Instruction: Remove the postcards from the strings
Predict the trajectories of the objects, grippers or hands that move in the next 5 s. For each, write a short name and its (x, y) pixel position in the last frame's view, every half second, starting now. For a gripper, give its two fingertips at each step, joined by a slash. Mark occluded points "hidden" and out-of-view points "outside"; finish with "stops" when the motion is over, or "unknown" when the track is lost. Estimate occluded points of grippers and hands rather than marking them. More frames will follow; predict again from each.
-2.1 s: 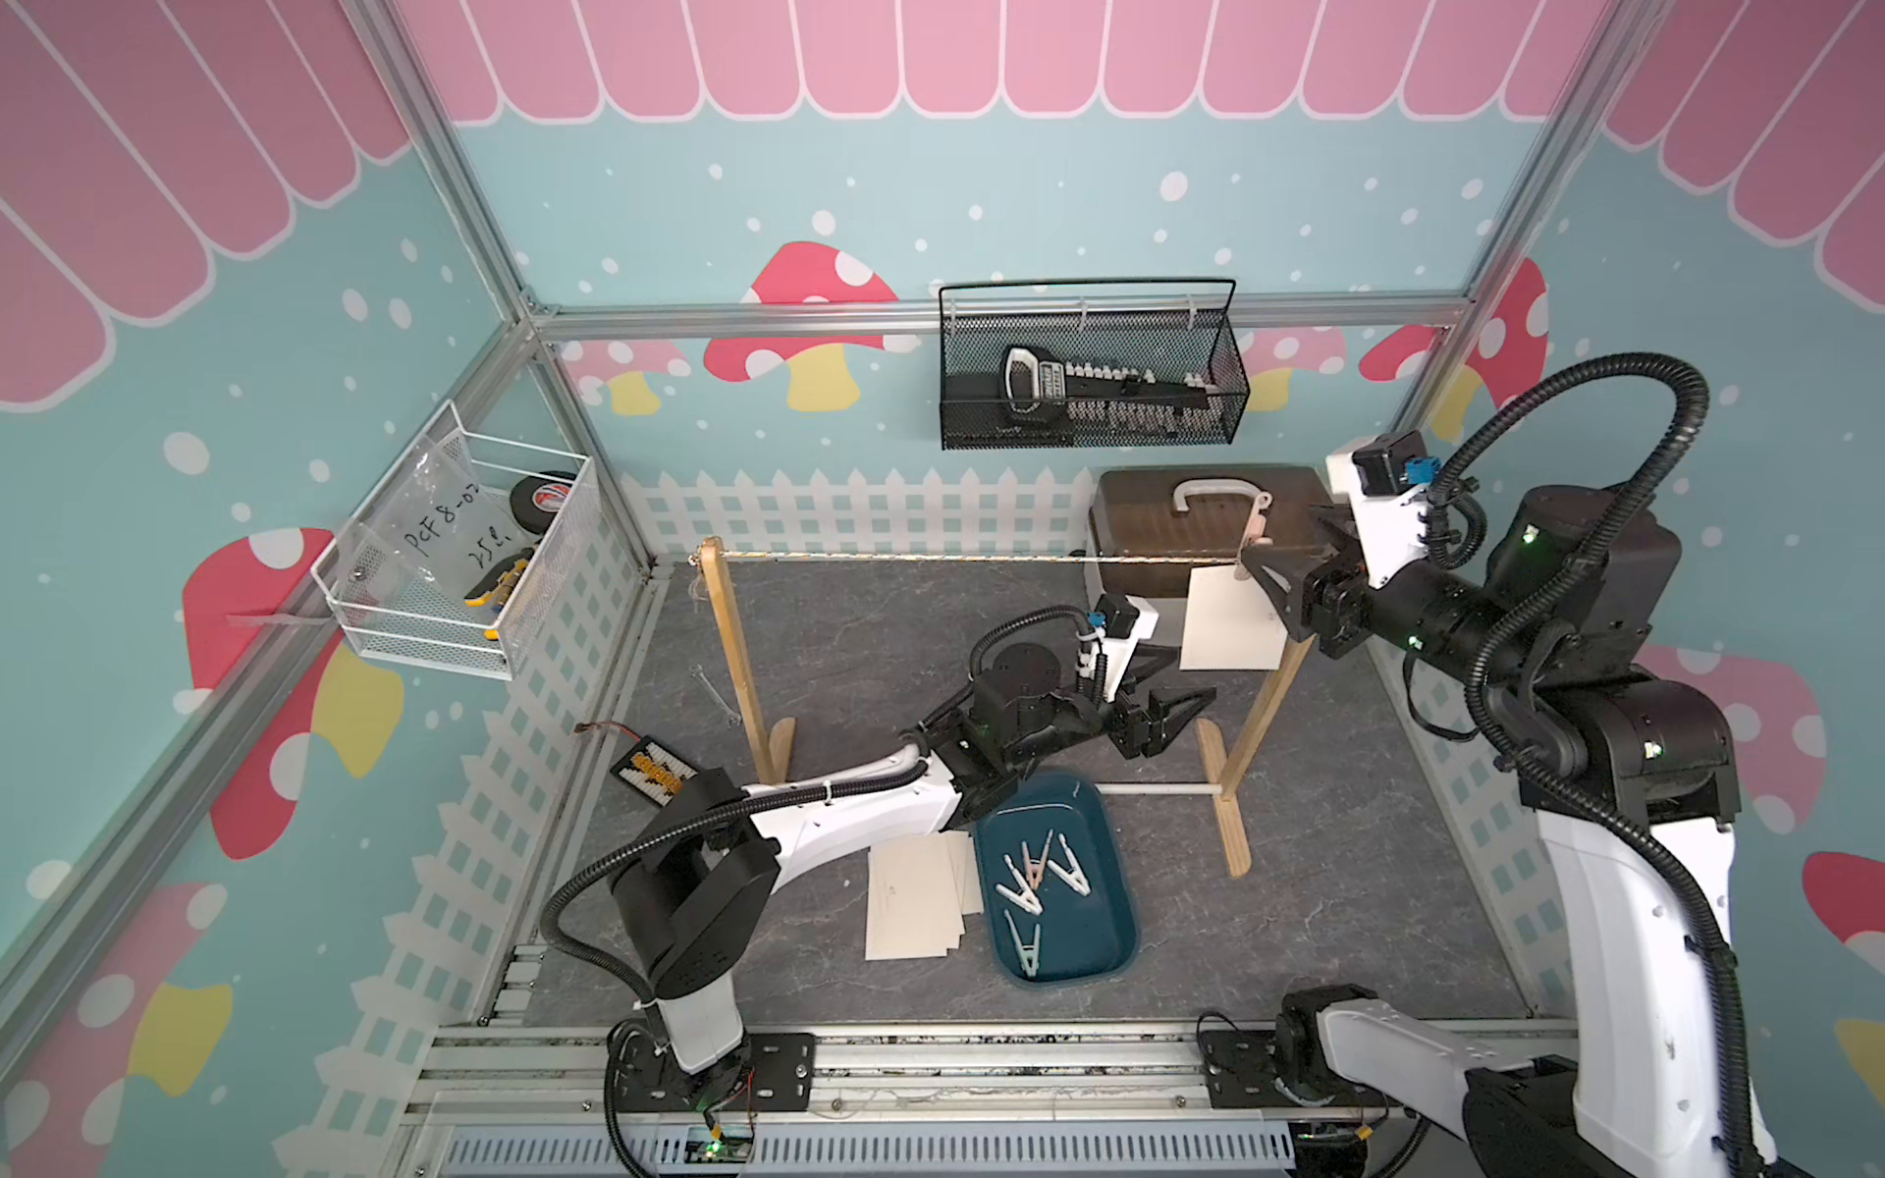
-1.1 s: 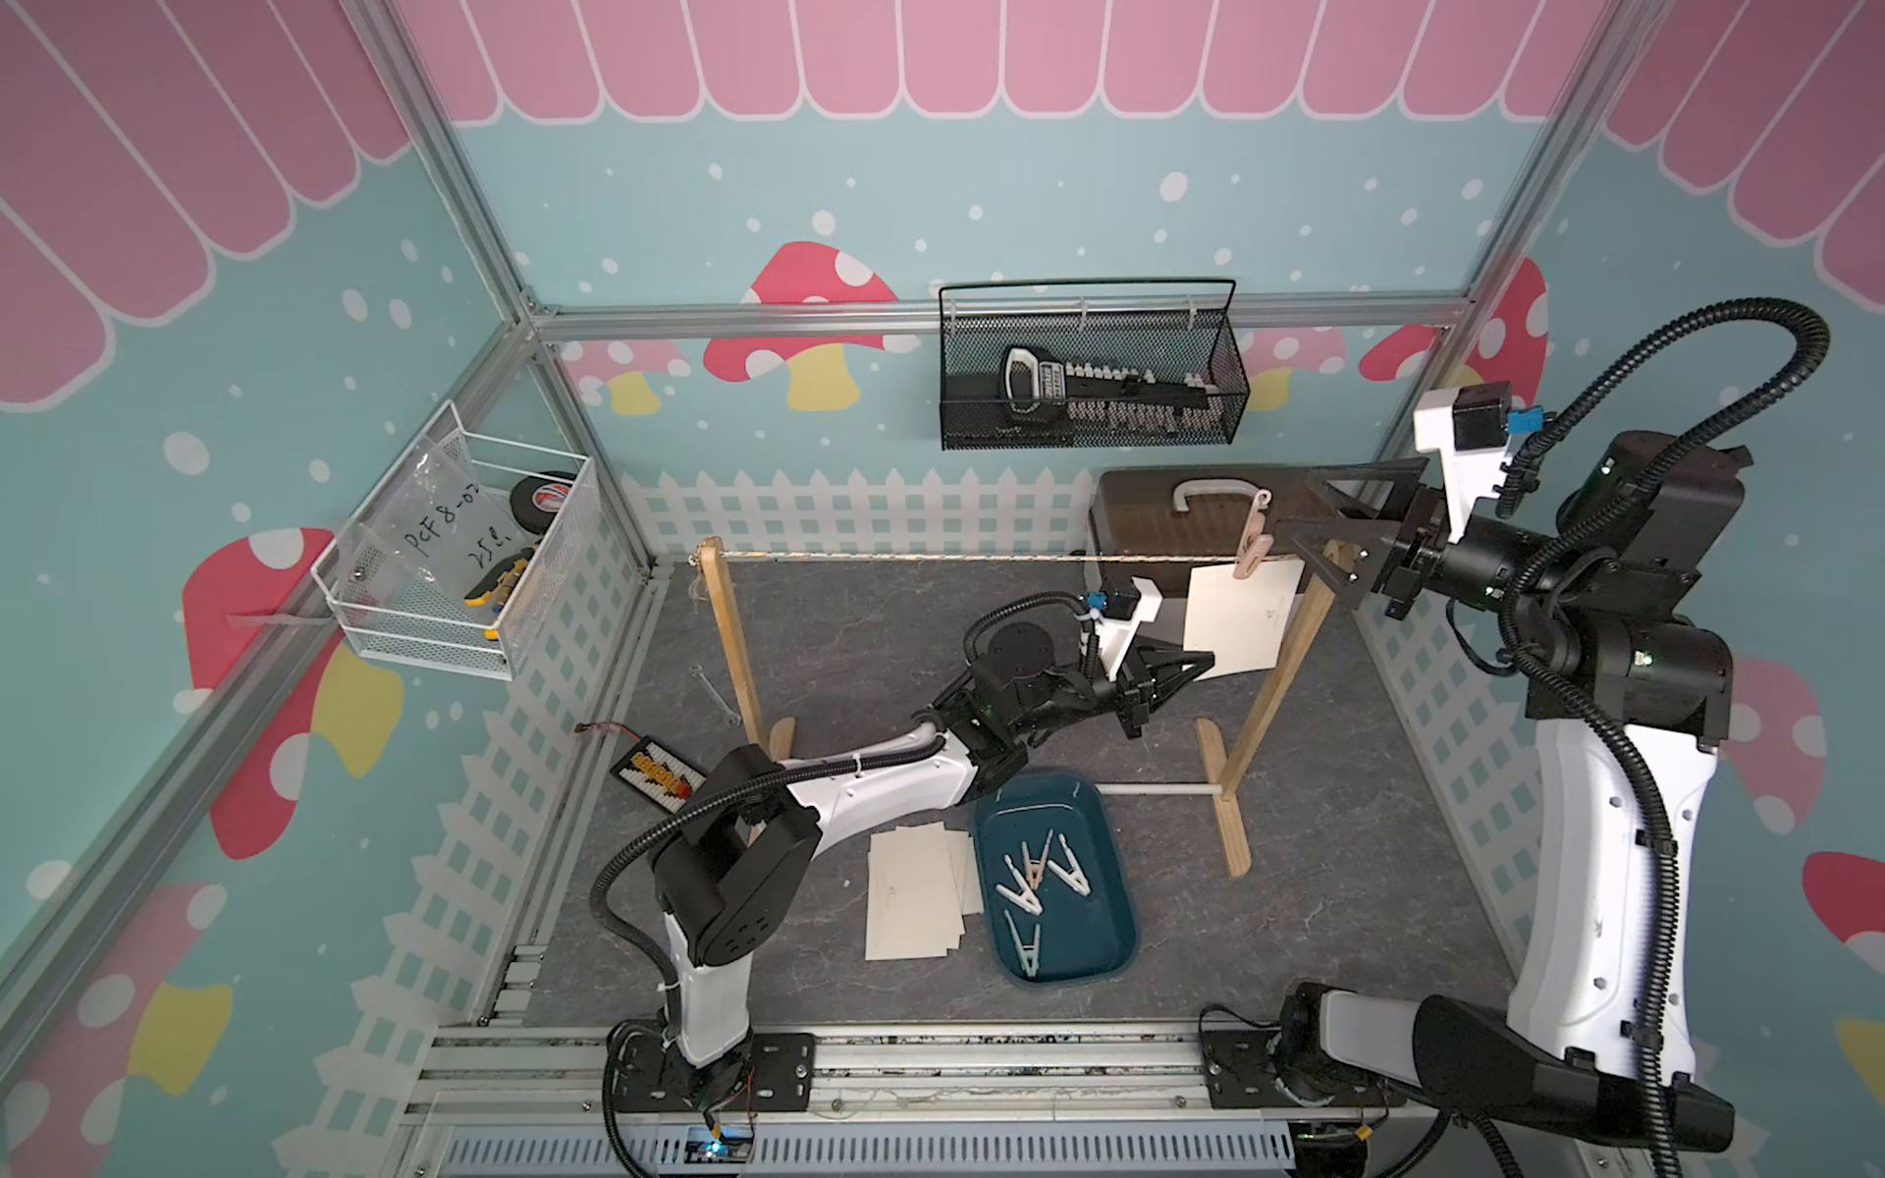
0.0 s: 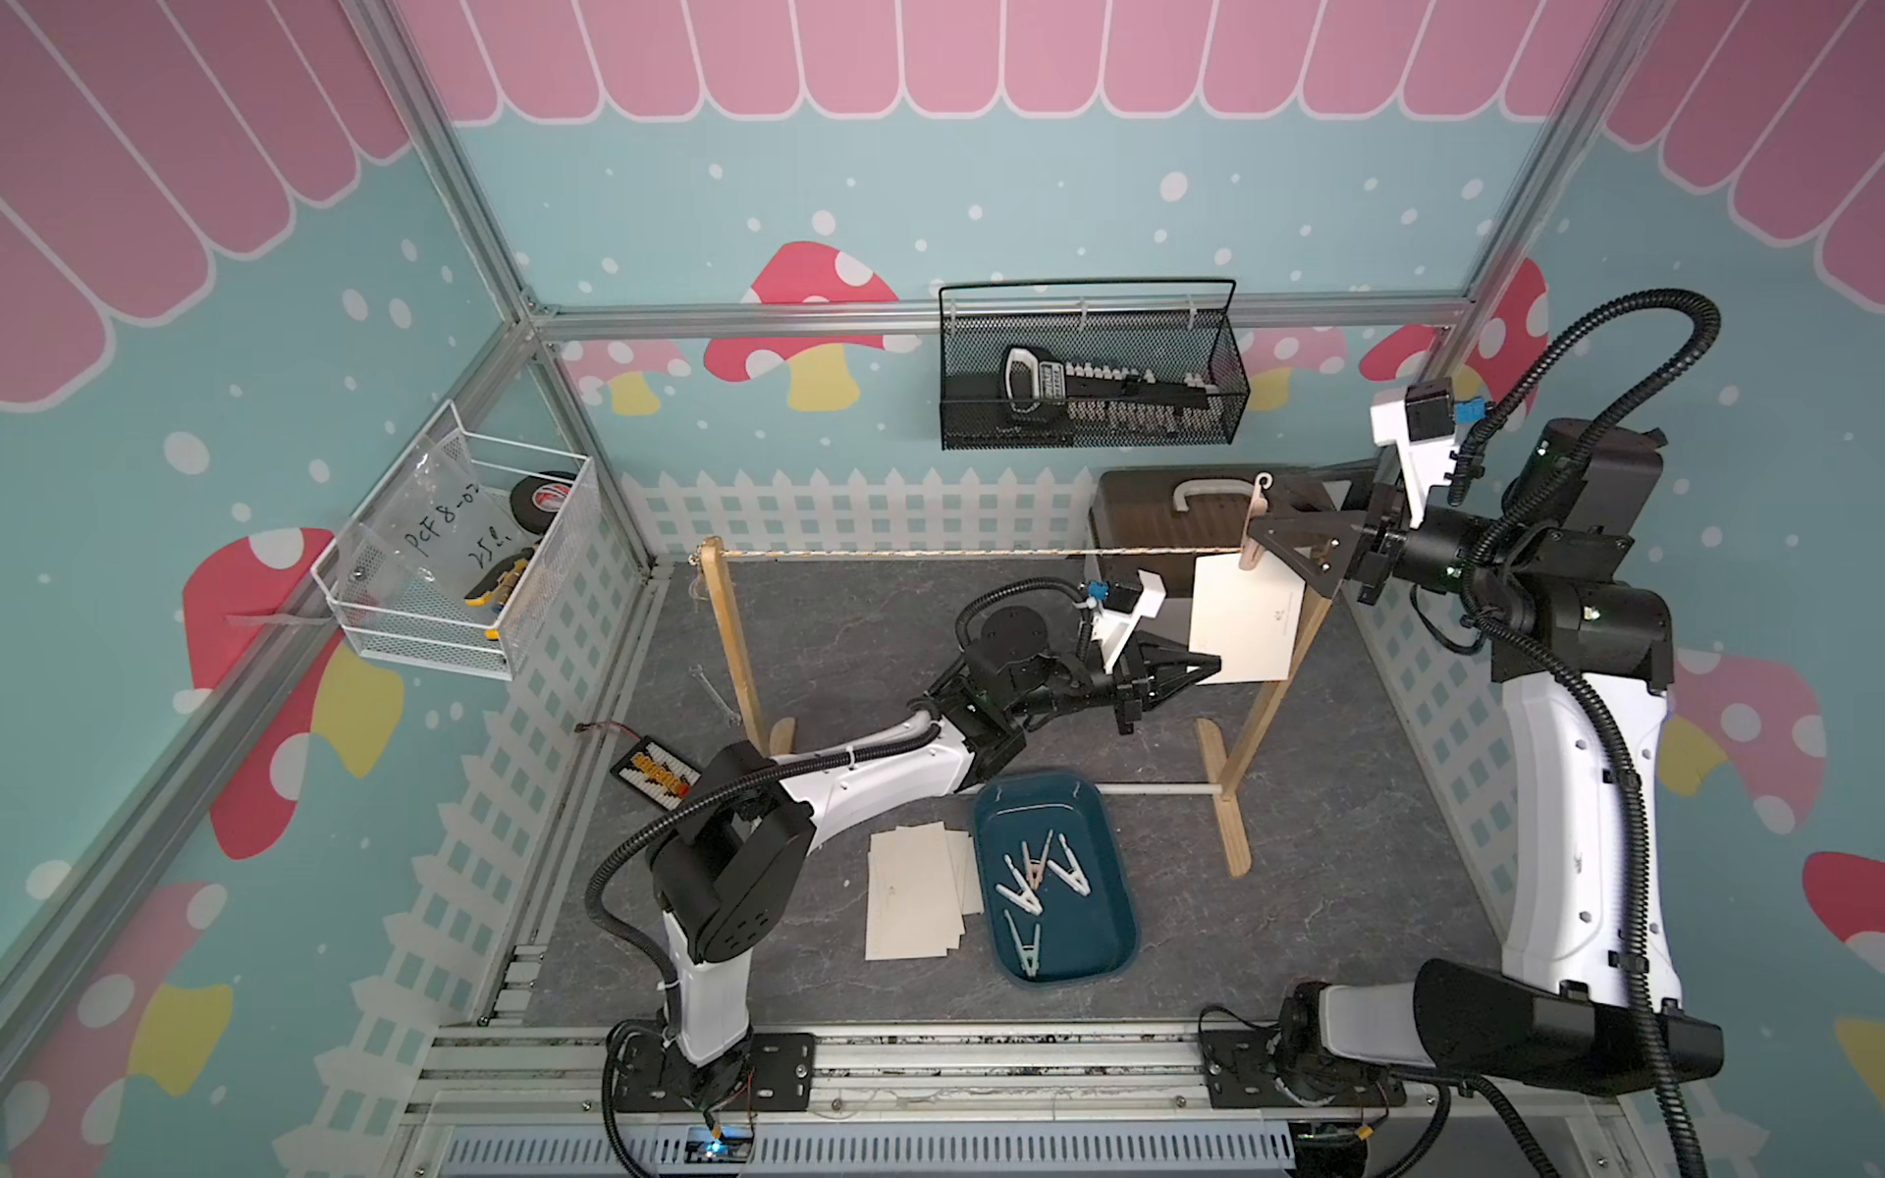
robot's right gripper: (1251, 524)/(1268, 488) (1239, 530)/(1255, 492) (1239, 531)/(1250, 500) (1240, 537)/(1249, 508) (1240, 543)/(1246, 509) (1231, 543)/(1239, 499) stops

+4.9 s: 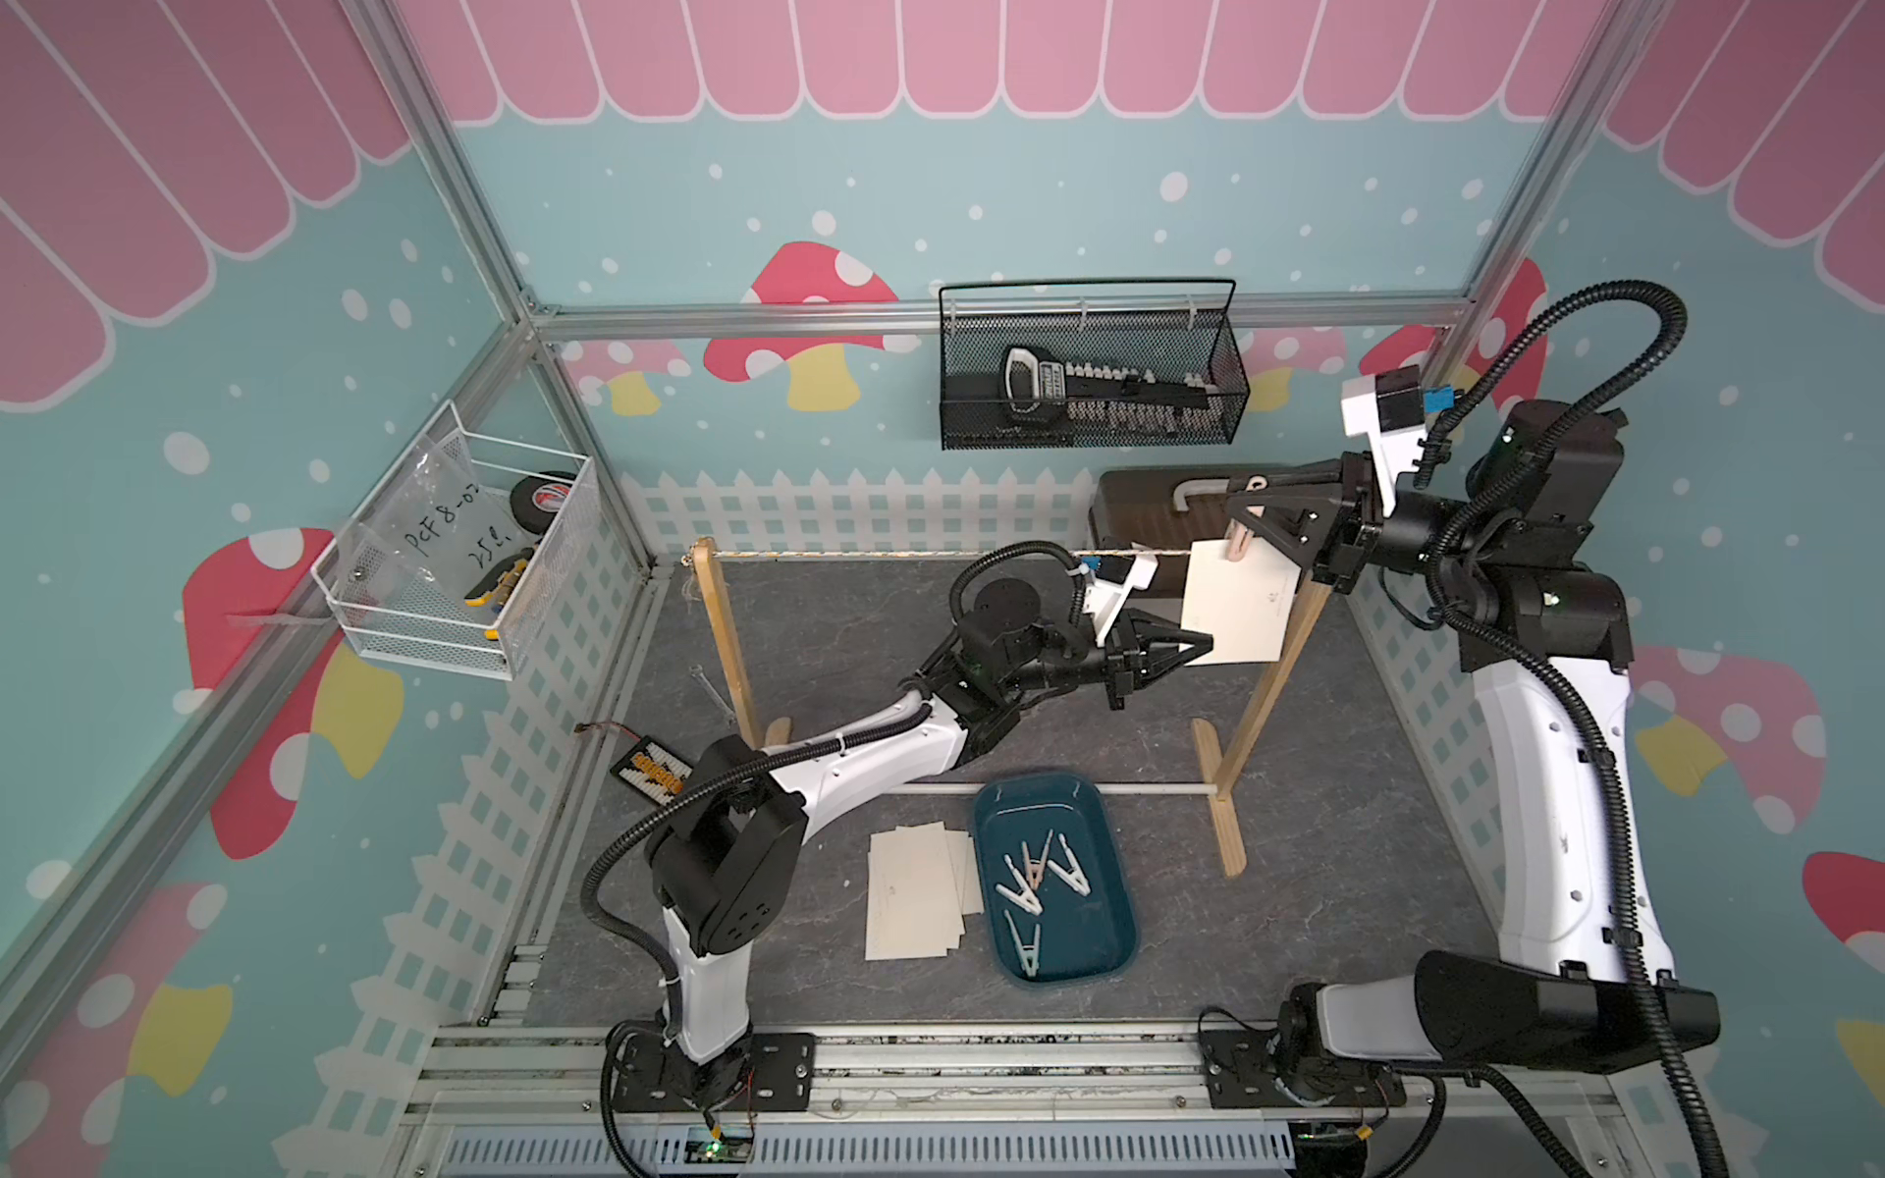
cream postcard: (1240, 604) (1222, 624) (1113, 674) (971, 768) (918, 852) (916, 878) stops
pink clothespin: (1246, 521) (1278, 495) (1290, 571) (1177, 692) (1048, 835) (1037, 872) (1044, 874) stops
robot's left gripper: (1210, 642)/(1211, 643) (1192, 668)/(1193, 668) (1083, 726)/(1083, 727) (947, 820)/(948, 820) (903, 888)/(903, 888) (911, 920)/(911, 919) (888, 923)/(915, 917) (865, 884)/(910, 881) (805, 809)/(855, 806) (709, 782)/(777, 767) (629, 797)/(704, 756)
robot's right gripper: (1227, 502)/(1229, 493) (1263, 467)/(1267, 459) (1275, 535)/(1278, 524) (1182, 655)/(1185, 648) (998, 850)/(1002, 843) (1026, 866)/(1032, 861) (1031, 873)/(1038, 868) (1028, 872)/(1045, 864) (1030, 858)/(1069, 838) (1149, 817)/(1195, 801) (1252, 794)/(1327, 799)

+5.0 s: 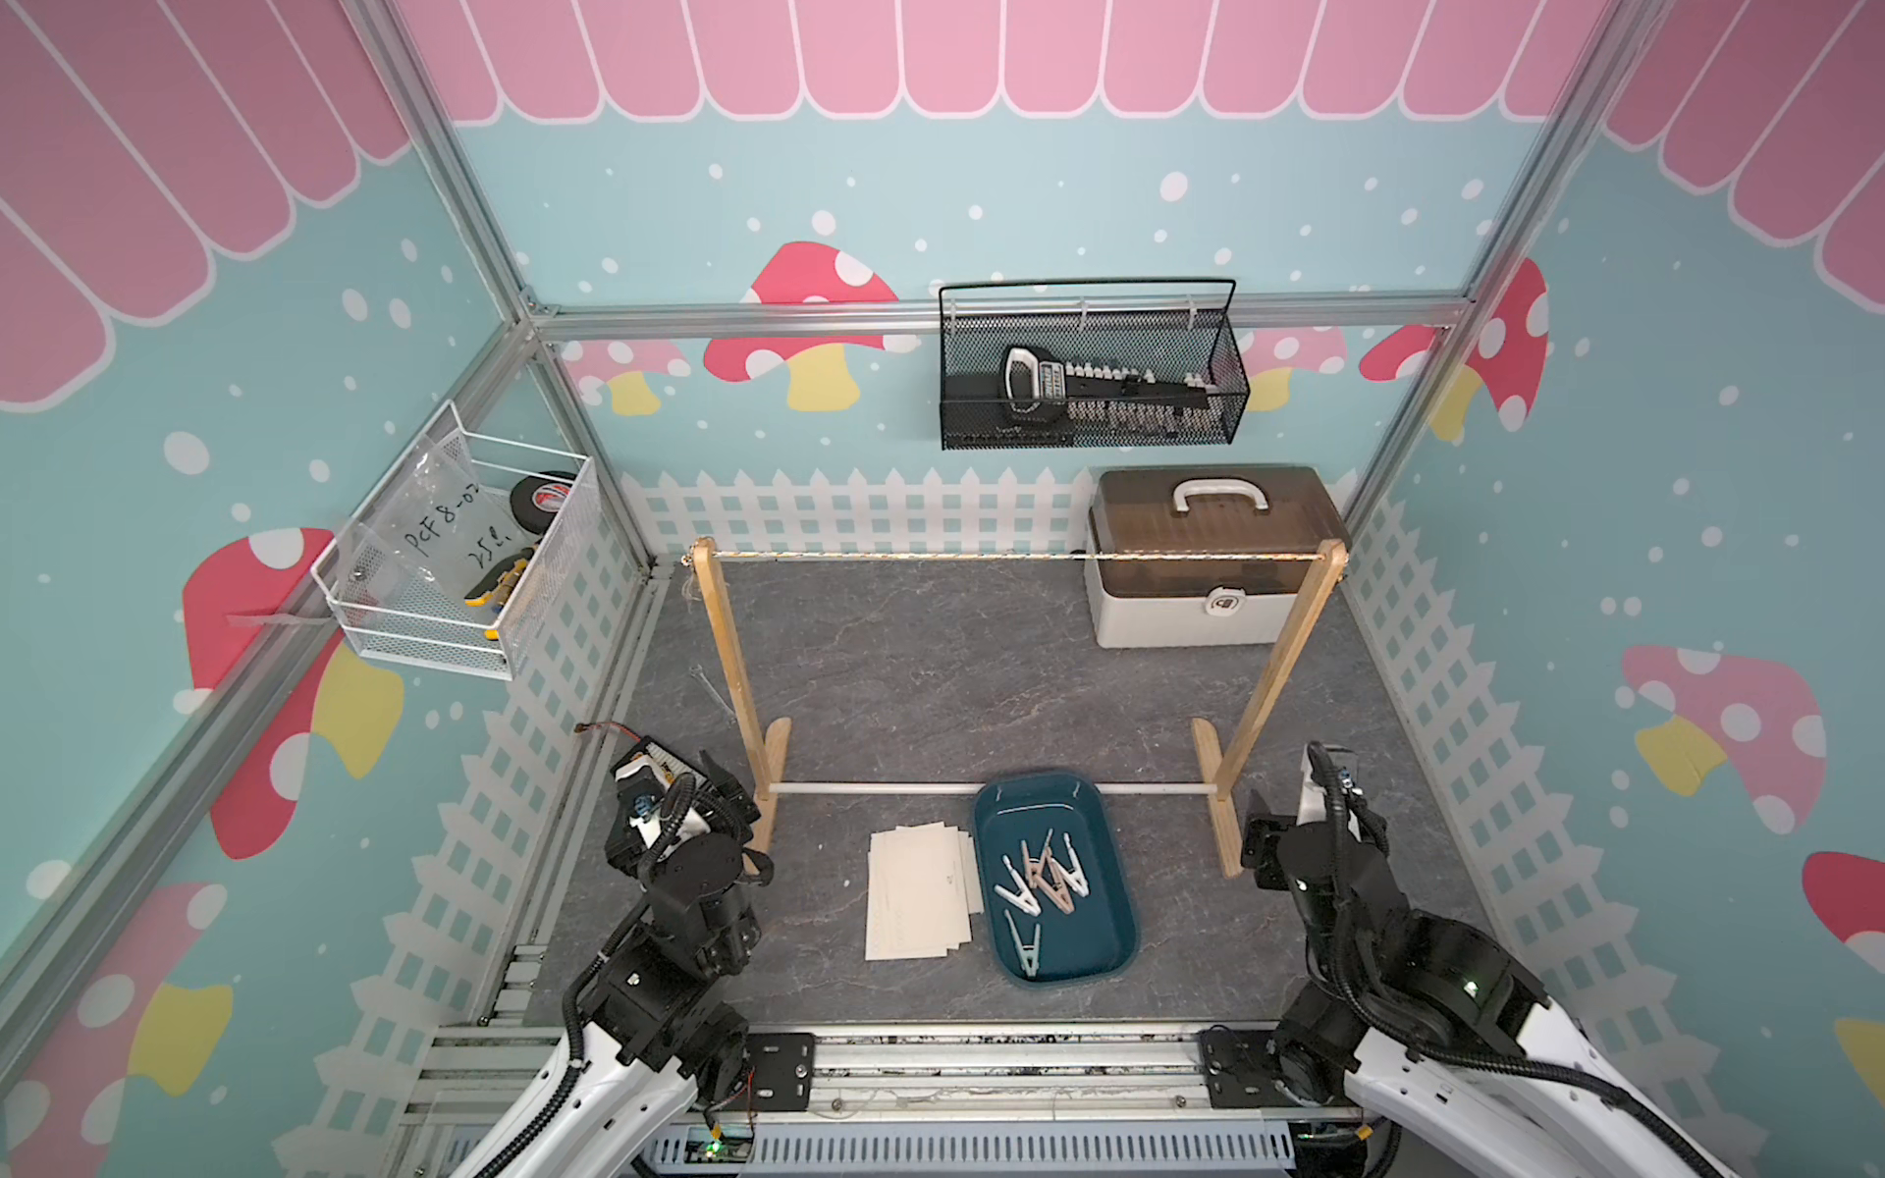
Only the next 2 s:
wooden rack with string: (1004, 698) (1004, 698) (1004, 698) (1000, 684) (994, 660)
robot's left gripper: (629, 797)/(704, 756) (588, 813)/(654, 759) (624, 793)/(694, 747) (665, 738)/(735, 708) (693, 714)/(764, 694)
robot's right gripper: (1252, 794)/(1327, 799) (1299, 745)/(1375, 770) (1283, 746)/(1362, 771) (1254, 724)/(1329, 738) (1226, 714)/(1299, 718)

